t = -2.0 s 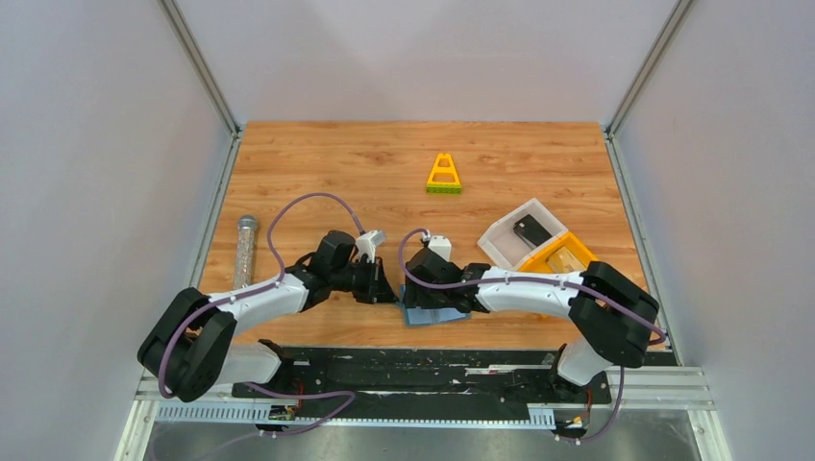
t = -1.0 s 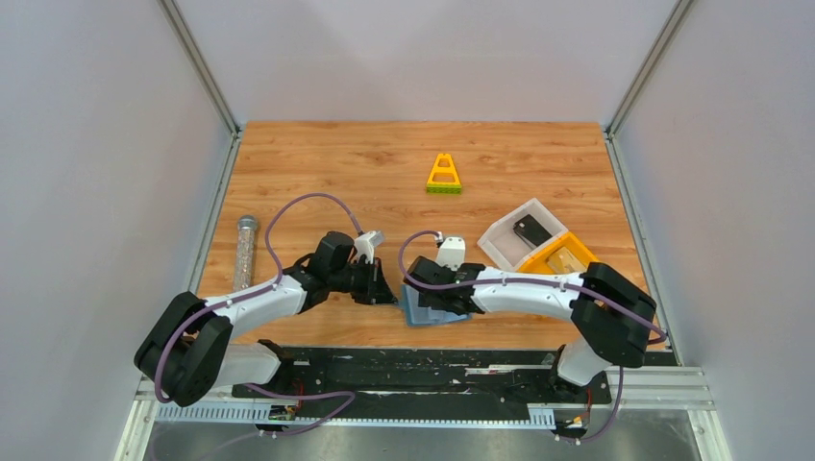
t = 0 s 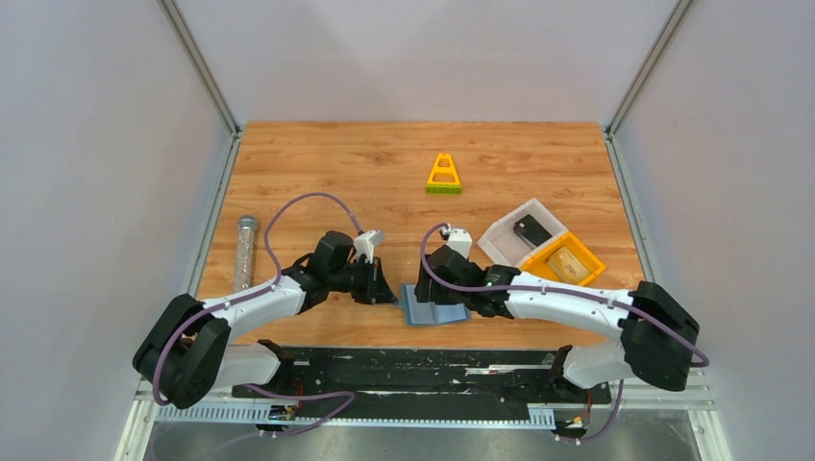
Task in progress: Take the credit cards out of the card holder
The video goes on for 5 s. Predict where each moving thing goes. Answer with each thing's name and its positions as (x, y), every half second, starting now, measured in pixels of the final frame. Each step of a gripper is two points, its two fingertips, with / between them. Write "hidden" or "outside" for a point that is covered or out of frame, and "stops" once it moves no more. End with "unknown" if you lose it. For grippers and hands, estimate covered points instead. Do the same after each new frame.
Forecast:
robot's left gripper: (397, 301)/(397, 301) (398, 301)/(398, 301) (397, 301)/(397, 301) (397, 301)/(397, 301) (397, 301)/(397, 301) (397, 301)/(397, 301) (397, 301)/(397, 301) (397, 301)/(397, 301) (390, 301)/(399, 302) (411, 291)/(417, 293) (430, 291)/(436, 292)
robot's right gripper: (417, 291)/(438, 291) (406, 299)/(429, 299) (411, 302)/(433, 302) (418, 299)/(440, 299) (422, 299)/(445, 299) (425, 298)/(451, 298) (435, 299)/(462, 299) (446, 299)/(473, 299) (444, 293)/(458, 293) (450, 285)/(456, 285) (447, 292)/(451, 292)

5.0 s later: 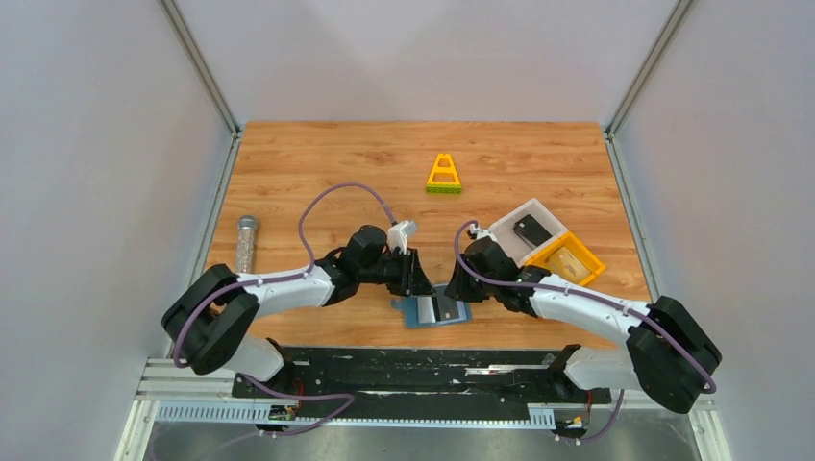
black credit card: (444, 303) (444, 303) (442, 303) (443, 303) (443, 303) (435, 303) (423, 305) (421, 310) (422, 319) (423, 327) (422, 330)
robot's left gripper: (431, 291)/(436, 292) (428, 301)/(434, 301) (429, 299)/(435, 299) (433, 301)/(434, 301) (434, 301)/(434, 301) (427, 300)/(427, 300) (417, 300)/(417, 300) (413, 304)/(413, 304) (415, 317)/(415, 317) stops
robot's right gripper: (446, 292)/(451, 292) (450, 295)/(454, 295) (449, 298)/(452, 298) (449, 299)/(451, 299) (449, 299)/(451, 299) (450, 299)/(452, 299) (454, 300)/(456, 301) (439, 285)/(442, 283) (428, 303)/(432, 298) (425, 309)/(426, 306) (425, 312)/(425, 312)

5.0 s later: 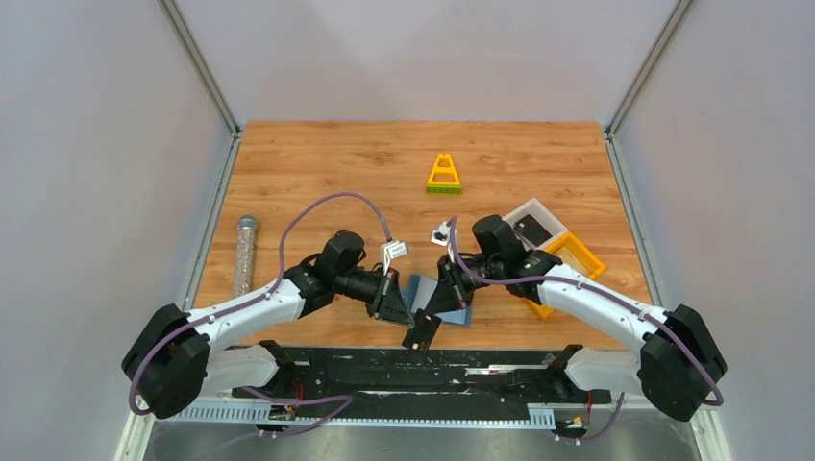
black credit card: (422, 330) (419, 332) (421, 328) (439, 297) (483, 242) (512, 229) (529, 228) stops
robot's left gripper: (413, 323)/(413, 323) (413, 324)/(413, 324) (412, 324)/(412, 324) (404, 305)/(420, 316) (393, 275)/(414, 292) (377, 273)/(400, 294) (373, 272)/(396, 295) stops
robot's right gripper: (425, 312)/(425, 312) (424, 316)/(425, 315) (425, 318)/(425, 318) (442, 290)/(442, 290) (497, 235)/(497, 235) (546, 219)/(546, 219) (546, 220)/(546, 220) (552, 220)/(552, 220) (550, 220)/(550, 220) (554, 221)/(555, 222) (556, 209)/(557, 211)

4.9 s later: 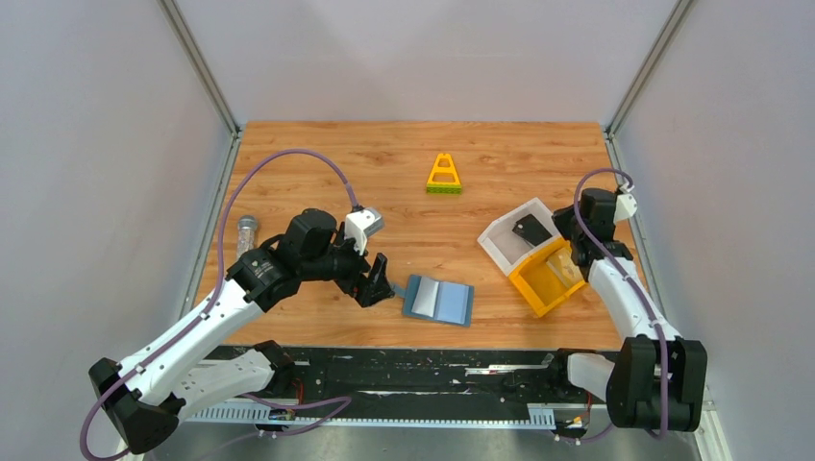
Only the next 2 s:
robot's left gripper: (370, 270)/(394, 293) (365, 264)/(392, 284) (355, 247)/(385, 263) (350, 251)/(380, 264) (348, 250)/(378, 263)
robot's right gripper: (558, 212)/(559, 214) (498, 225)/(505, 228) (479, 255)/(510, 257) (494, 262)/(523, 267) (497, 262)/(525, 268)

